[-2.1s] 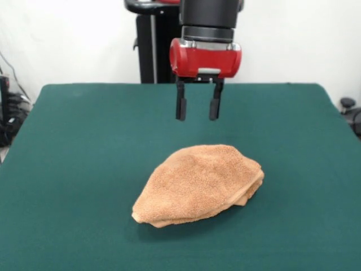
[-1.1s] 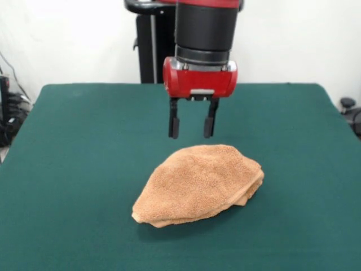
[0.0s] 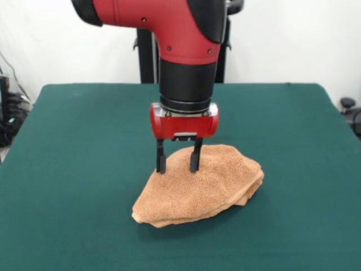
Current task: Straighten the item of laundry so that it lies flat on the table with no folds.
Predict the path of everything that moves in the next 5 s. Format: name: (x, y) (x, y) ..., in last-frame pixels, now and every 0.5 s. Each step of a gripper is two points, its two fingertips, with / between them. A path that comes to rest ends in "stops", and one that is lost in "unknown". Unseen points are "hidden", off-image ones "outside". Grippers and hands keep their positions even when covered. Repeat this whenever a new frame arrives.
orange towel: (197, 184) (196, 187) (196, 191) (197, 191) (198, 189) (200, 180) (198, 176) (195, 172) (191, 164) (191, 152) (192, 147)
gripper: (192, 173)/(168, 174) (186, 186)/(162, 187) (189, 195)/(165, 196) (178, 197)/(178, 197) (180, 194)/(180, 194) (186, 159)/(186, 159) (186, 148)/(186, 148) (182, 144)/(182, 144) (177, 135)/(177, 135) (181, 114)/(181, 114) (182, 111)/(182, 111)

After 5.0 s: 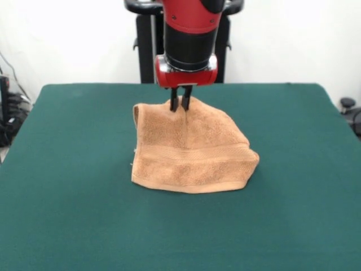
orange towel: (192, 147) (191, 148) (191, 148) (191, 148) (191, 148) (191, 148) (191, 149) (194, 150) (196, 151) (198, 154) (200, 159)
gripper: (184, 111)/(179, 112) (191, 111)/(171, 113) (193, 104)/(172, 106) (179, 96)/(158, 97) (145, 103)/(124, 103) (129, 117)/(109, 119) (135, 126)/(115, 130) (146, 134)/(126, 141) (154, 143)/(136, 152) (163, 147)/(147, 158) (164, 148)/(149, 159)

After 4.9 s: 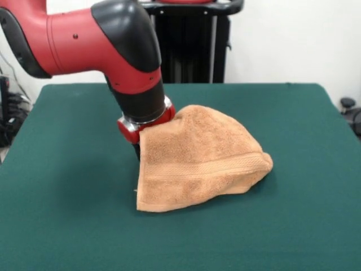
orange towel: (200, 158) (201, 162) (203, 164) (203, 164) (203, 164) (203, 164) (203, 164) (203, 164) (204, 164) stops
gripper: (164, 147)/(149, 159) (154, 153)/(154, 153) (140, 143)/(140, 143) (120, 107)/(120, 107) (124, 109)/(124, 109) (126, 144)/(126, 144) (141, 147)/(141, 147) (159, 141)/(141, 151) (174, 149)/(157, 159) (175, 150)/(158, 160) (171, 157)/(171, 157)

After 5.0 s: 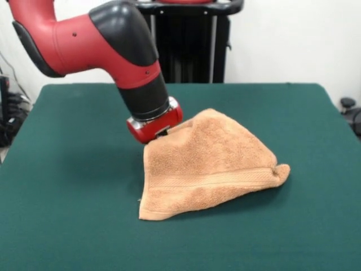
orange towel: (207, 165) (209, 165) (208, 163) (203, 158) (196, 155) (193, 154) (193, 157) stops
gripper: (172, 153)/(163, 159) (177, 153)/(177, 153) (173, 135)/(173, 135) (151, 109)/(151, 109) (138, 104)/(138, 104) (136, 101)/(136, 101) (139, 100)/(133, 102) (134, 99)/(118, 104) (123, 105)/(105, 110) (125, 123)/(106, 126) (156, 130)/(137, 134)

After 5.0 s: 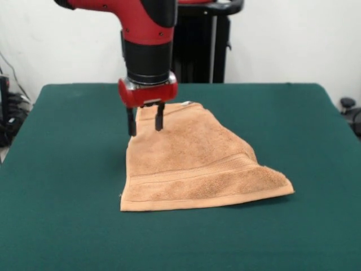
orange towel: (193, 159) (193, 159) (192, 161) (192, 162) (192, 162) (190, 163) (170, 172) (134, 184) (110, 190) stops
gripper: (158, 131)/(139, 135) (171, 150)/(152, 154) (178, 180)/(158, 185) (178, 181)/(158, 186) (178, 182)/(159, 186) (176, 182)/(158, 187) (166, 184)/(147, 189) (97, 201)/(75, 204) (71, 205)/(47, 207) (74, 191)/(50, 193) (77, 186)/(54, 189)

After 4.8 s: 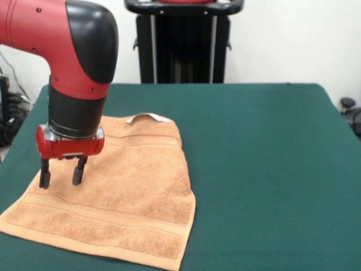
orange towel: (111, 190) (111, 190) (110, 190) (108, 191) (96, 192) (82, 192) (73, 192) (70, 192) stops
gripper: (75, 186)/(52, 188) (76, 186)/(54, 189) (73, 189)/(52, 193) (71, 190)/(52, 195) (60, 191)/(41, 196) (35, 191)/(14, 195) (18, 191)/outside (4, 187)/outside (6, 181)/outside (7, 159)/outside (26, 170)/(0, 171)

